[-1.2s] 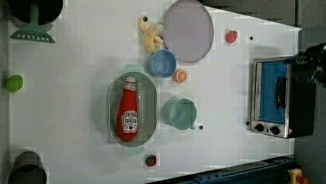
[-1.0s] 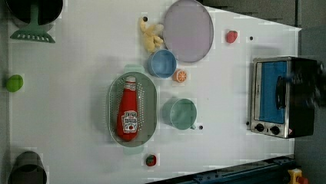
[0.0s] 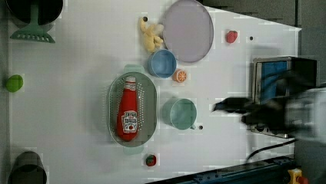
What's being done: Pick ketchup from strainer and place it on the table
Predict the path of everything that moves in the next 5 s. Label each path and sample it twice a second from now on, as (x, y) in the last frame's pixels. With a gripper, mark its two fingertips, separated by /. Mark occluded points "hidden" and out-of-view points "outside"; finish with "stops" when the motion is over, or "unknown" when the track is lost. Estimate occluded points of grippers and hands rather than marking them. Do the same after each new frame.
red ketchup bottle: (128, 111) (128, 111) (128, 111) (128, 111) (128, 111) (127, 110) (133, 108) (145, 105) (164, 97) (218, 61) (247, 58)
black robot gripper: (213, 107)/(242, 119) (164, 129)/(190, 137) (131, 140)/(153, 144) (124, 134)/(146, 136) (118, 127)/(141, 129) (115, 125)/(136, 126) (120, 124)/(140, 126) (128, 121)/(149, 125) (145, 114)/(168, 119) (197, 74)/(219, 82) (228, 69)/(248, 77)

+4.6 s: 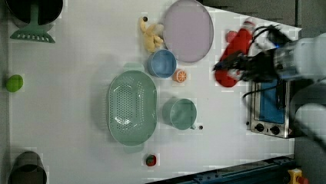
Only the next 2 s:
red ketchup bottle: (234, 55) (252, 59) (247, 70) (220, 84) (214, 87)
black robot gripper: (214, 67)/(235, 75) (234, 69)/(253, 78) (232, 78)/(249, 86) (212, 89)/(227, 96) (211, 88)/(226, 98)

